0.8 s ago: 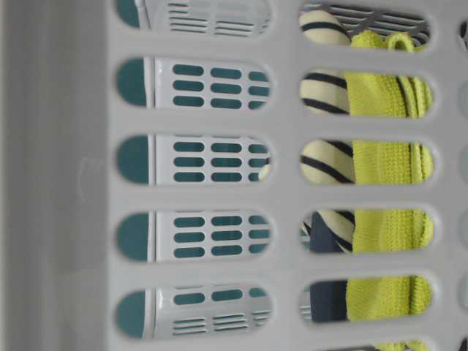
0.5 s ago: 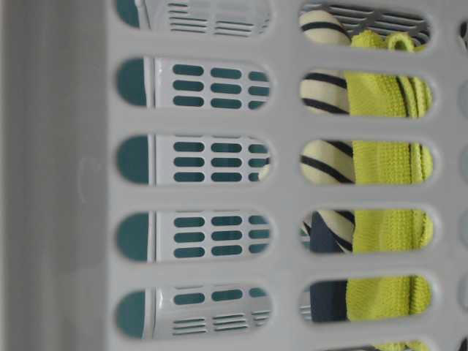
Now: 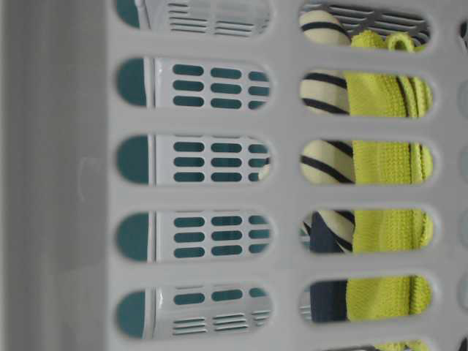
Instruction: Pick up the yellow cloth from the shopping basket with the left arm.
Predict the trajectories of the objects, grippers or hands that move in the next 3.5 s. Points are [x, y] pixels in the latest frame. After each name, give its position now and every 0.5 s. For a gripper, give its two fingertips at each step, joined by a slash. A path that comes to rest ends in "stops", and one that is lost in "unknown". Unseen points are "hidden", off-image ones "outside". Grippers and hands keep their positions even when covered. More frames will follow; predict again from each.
yellow knitted cloth: [389, 189] [389, 189] [389, 189] [390, 190] [383, 192] [260, 177] [94, 167] [74, 174]
black robot gripper: outside outside outside [428, 190]/[431, 218] [417, 192]/[420, 213] [287, 193]/[289, 205] [117, 190]/[117, 202] [94, 190]/[94, 202]

